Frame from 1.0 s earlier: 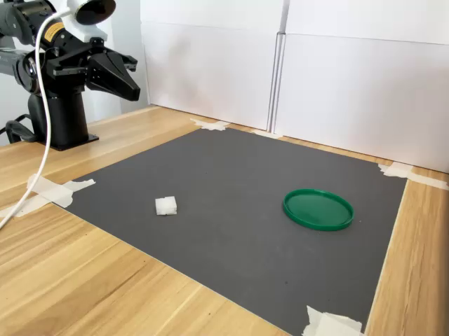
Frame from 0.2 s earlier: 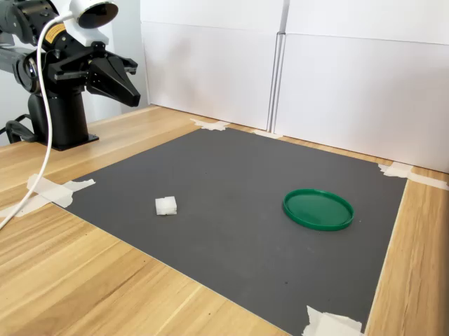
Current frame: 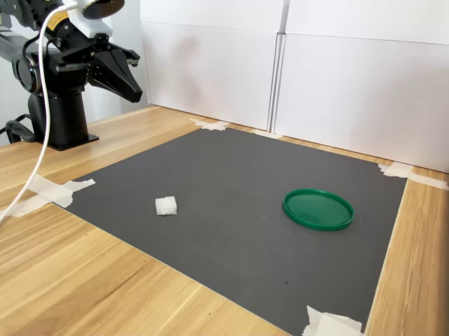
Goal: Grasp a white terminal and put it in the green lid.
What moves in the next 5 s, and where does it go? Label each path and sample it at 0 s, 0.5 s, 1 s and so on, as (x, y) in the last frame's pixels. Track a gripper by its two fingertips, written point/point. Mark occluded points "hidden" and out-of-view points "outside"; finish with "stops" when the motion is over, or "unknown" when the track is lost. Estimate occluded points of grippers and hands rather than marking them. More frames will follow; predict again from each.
black robot gripper: (137, 98)/(140, 96) (184, 75)/(188, 74) (215, 100)/(215, 98) (180, 109)/(180, 107) (152, 118)/(153, 116) (157, 130)/(158, 128) (160, 152)/(157, 144) (162, 179)/(155, 163) (164, 207)/(152, 183) (167, 213)/(158, 188) (169, 219)/(161, 193)

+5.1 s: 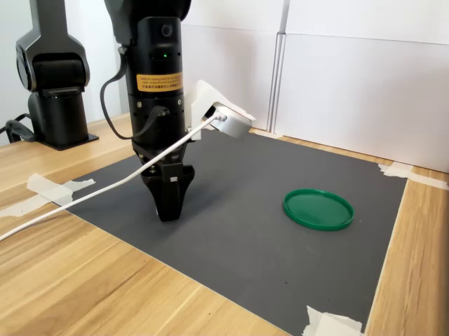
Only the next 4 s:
white terminal block: (166, 206) (166, 206) (176, 196) (294, 128) (318, 148) (318, 190) (320, 205) stops
black robot gripper: (170, 220)/(161, 194) (165, 216)/(161, 202) (173, 205)/(171, 194) (301, 136)/(284, 129) (326, 156)/(307, 147) (326, 199)/(308, 187) (357, 158)/(333, 145) outside outside

